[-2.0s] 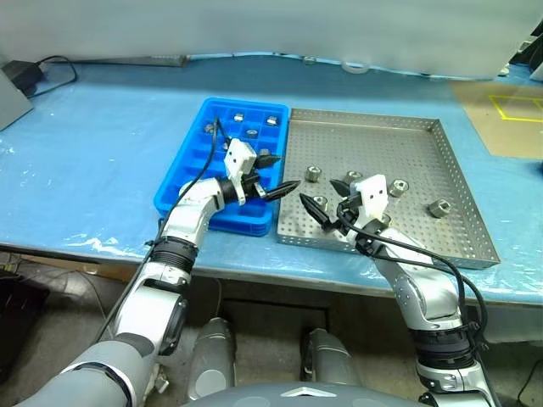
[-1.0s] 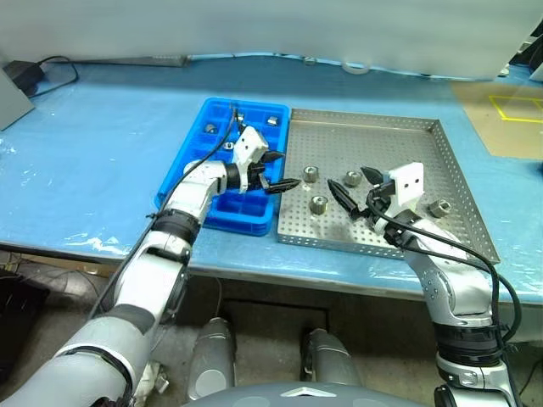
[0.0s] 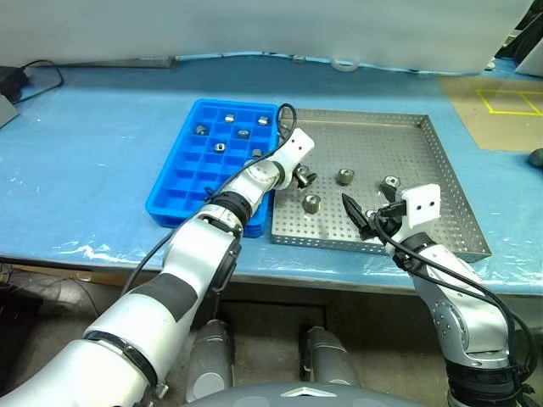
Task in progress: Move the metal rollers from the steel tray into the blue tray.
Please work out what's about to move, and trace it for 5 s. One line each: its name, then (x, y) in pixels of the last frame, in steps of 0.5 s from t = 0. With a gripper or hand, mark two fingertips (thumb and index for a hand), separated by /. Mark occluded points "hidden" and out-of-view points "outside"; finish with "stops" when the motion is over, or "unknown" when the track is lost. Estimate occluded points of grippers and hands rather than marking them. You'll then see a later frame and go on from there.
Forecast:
metal roller: (302, 173) hidden hidden (305, 183) (305, 145) (225, 105) (215, 136) (208, 154) (204, 157) stops
metal roller: (311, 203) (309, 203) (307, 204) (306, 204) (306, 204) (327, 208) (330, 209) (329, 209) (326, 208) stops
metal roller: (372, 218) (370, 218) (367, 216) (366, 215) (367, 216) hidden hidden hidden hidden (383, 223) (384, 224)
metal roller: (345, 176) (343, 176) (339, 176) (337, 176) (338, 175) hidden (370, 184) (367, 183) (361, 182) (356, 180) (357, 180)
left gripper: (316, 176)/(295, 163) (312, 186)/(293, 170) (312, 186)/(294, 173) (311, 187)/(300, 177) (316, 148)/(305, 138) (234, 104)/(222, 98) (224, 136)/(213, 128) (247, 158)/(233, 147) (306, 191)/(300, 165) (338, 217)/(338, 185) (337, 209)/(337, 188)
right gripper: (342, 193)/(380, 184) (345, 197)/(386, 188) (345, 190)/(385, 180) (339, 192)/(378, 181) (331, 187)/(368, 176) (294, 182)/(323, 167) (289, 184)/(317, 166) (299, 191)/(327, 173) (328, 206)/(359, 191) (348, 215)/(380, 202) (347, 211)/(381, 199)

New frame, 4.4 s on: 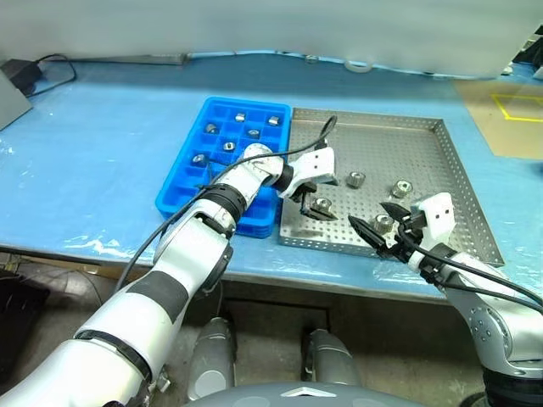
metal roller: (199, 159) (200, 159) (202, 159) (202, 159) (202, 159) (205, 159) (210, 157) (215, 156) (208, 157) stops
metal roller: (322, 207) (323, 207) (324, 208) (325, 208) (326, 208) (297, 202) (245, 189) (193, 176) (192, 191) hidden (192, 198)
metal roller: (356, 180) (357, 180) (358, 180) (359, 181) (359, 181) (362, 181) (366, 183) (371, 184) hidden (364, 181) (363, 182)
left gripper: (338, 219)/(339, 184) (337, 211)/(337, 187) (336, 203)/(336, 190) (337, 206)/(335, 191) (333, 218)/(329, 200) (303, 211)/(296, 196) (254, 196)/(244, 184) (205, 181)/(192, 171) (223, 186)/(201, 170) (272, 178)/(253, 157) (319, 175)/(299, 151)
right gripper: (348, 215)/(380, 203) (348, 212)/(381, 200) (347, 208)/(382, 197) (345, 207)/(378, 196) (344, 208)/(378, 197) (329, 207)/(361, 194) (306, 205)/(332, 188) (282, 203)/(304, 182) (293, 194)/(318, 179) (329, 164)/(352, 155) (354, 149)/(382, 145)

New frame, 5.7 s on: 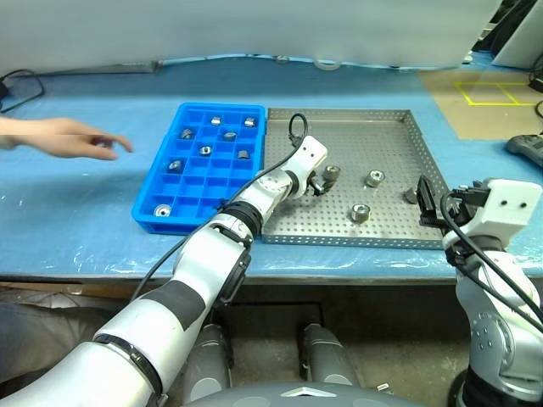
metal roller: (176, 166) (138, 181) (165, 174) (199, 167) (205, 171) (210, 174) hidden (239, 171) stops
metal roller: (162, 211) (130, 233) (94, 263) (83, 274) (86, 273) (92, 270) (106, 258) (116, 248) stops
metal roller: (360, 213) (331, 204) (297, 197) (287, 195) (292, 195) (298, 196) (311, 198) (319, 199) stops
metal roller: (331, 174) hidden hidden hidden hidden (280, 167) (295, 168) (305, 170) stops
left gripper: (334, 181)/(315, 164) (320, 172)/(296, 159) (308, 166)/(279, 155) (293, 157)/(262, 149) (278, 146)/(245, 143) (263, 138)/(229, 139) (251, 140)/(214, 141) (250, 148)/(216, 148) (251, 161)/(226, 156) (251, 174)/(236, 164) (255, 174)/(243, 165)
right gripper: (423, 176)/(462, 186) (444, 197)/(480, 213) (459, 208)/(493, 228) (449, 210)/(482, 229) (426, 209)/(457, 222) (404, 207)/(434, 216) (386, 201)/(416, 208) (372, 195)/(401, 201) (372, 197)/(400, 203) stops
human hand: (116, 157)/(132, 150) (132, 184)/(146, 174) (163, 179)/(172, 165) outside outside outside outside outside outside outside outside

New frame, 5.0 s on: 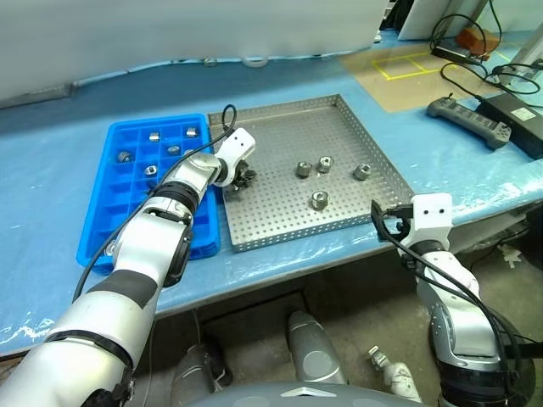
metal roller: (241, 175) (220, 99) (191, 141) (204, 158) hidden hidden (176, 168) (152, 178) (129, 189) (116, 195) (129, 189)
metal roller: (114, 248) hidden (197, 199) (187, 200) hidden hidden (160, 214) (139, 228) (118, 242) (107, 249) (118, 243)
metal roller: (319, 200) hidden (401, 228) (391, 224) hidden hidden (363, 212) (344, 209) (324, 206) (312, 203) (306, 193)
metal roller: (304, 170) (344, 176) (390, 191) (381, 187) hidden hidden (353, 177) (331, 173) (309, 168) (297, 165) hidden
left gripper: (255, 174)/(243, 165) (227, 92)/(216, 92) (197, 132)/(187, 132) (221, 144)/(207, 141) (276, 109)/(255, 93) (323, 158)/(309, 138) (360, 199)/(349, 175) (351, 203)/(339, 182) (341, 207)/(329, 190) (334, 205)/(323, 195) (325, 185)/(318, 180)
right gripper: (372, 200)/(399, 205) (325, 187)/(349, 187) (309, 190)/(332, 191) (311, 187)/(336, 188) (330, 151)/(364, 150) (402, 158)/(443, 163) (458, 166)/(505, 176) (453, 179)/(503, 188) (448, 191)/(501, 200) (433, 197)/(486, 204) (404, 186)/(450, 188)

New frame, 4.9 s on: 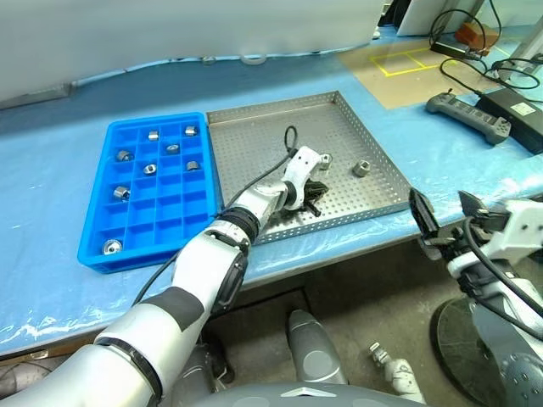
metal roller: (121, 192) (158, 176) (187, 165) hidden hidden hidden (204, 159) hidden hidden hidden hidden
metal roller: (112, 247) (145, 226) (171, 211) hidden hidden hidden (184, 201) (182, 201) hidden hidden hidden
metal roller: (310, 196) (293, 181) (264, 159) (235, 158) (222, 165) (218, 171) (213, 176) (223, 168) (253, 156) (258, 150) (261, 147)
metal roller: hidden (344, 174) (374, 183) (381, 187) (374, 186) hidden hidden hidden (384, 187) stops
left gripper: (327, 188)/(322, 183) (313, 173)/(305, 168) (280, 145)/(273, 143) (248, 141)/(241, 140) (235, 149)/(228, 147) (233, 156)/(226, 154) (231, 163)/(223, 160) (239, 148)/(233, 145) (266, 133)/(261, 130) (271, 125)/(266, 123) (275, 124)/(270, 121)
right gripper: (411, 188)/(459, 191) (372, 178)/(412, 175) (349, 179)/(385, 173) (341, 182)/(376, 177) (332, 182)/(366, 177) (320, 181)/(353, 175) (309, 179)/(339, 172) (297, 171)/(323, 165) (262, 140)/(270, 140) (274, 134)/(281, 133) (264, 140)/(272, 137)

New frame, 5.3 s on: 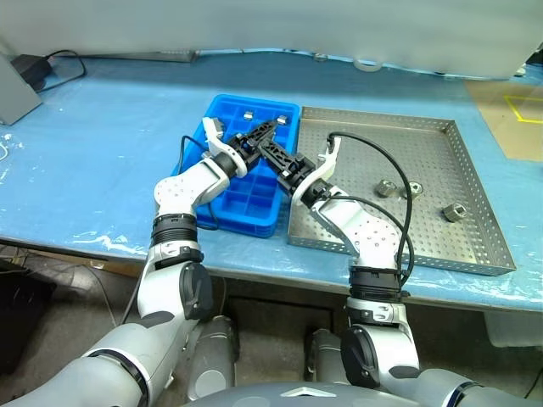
metal roller: (208, 156) (211, 155) (227, 150) hidden (191, 157) (158, 173) (105, 205) (52, 237) (26, 263) (16, 276) (19, 274)
metal roller: hidden (190, 196) (205, 187) hidden (171, 199) (143, 219) (98, 257) (53, 295) (34, 329) (27, 346) (30, 343)
metal roller: (263, 146) (248, 141) (245, 161) hidden (203, 180) (174, 195) (127, 223) (81, 252) (61, 278) (53, 291) (55, 289)
metal roller: (385, 188) (387, 190) (401, 195) (404, 195) (380, 185) (334, 175) (287, 169) (240, 164) (226, 167) (221, 170) hidden
left gripper: (277, 123)/(272, 120) (209, 106)/(204, 105) (196, 117)/(192, 115) (238, 136)/(231, 130) (314, 148)/(302, 140) (340, 157)/(323, 148) (321, 152)/(294, 144) (301, 148)/(266, 139) (286, 141)/(247, 134) (271, 137)/(233, 131) (264, 134)/(227, 129)
right gripper: (258, 143)/(266, 140) (239, 144)/(253, 134) (233, 161)/(253, 155) (274, 150)/(301, 146) (367, 153)/(400, 156) (436, 183)/(470, 195) (467, 207)/(499, 223) (499, 231)/(528, 250) (495, 231)/(527, 252) (485, 234)/(519, 254) (471, 232)/(505, 250)

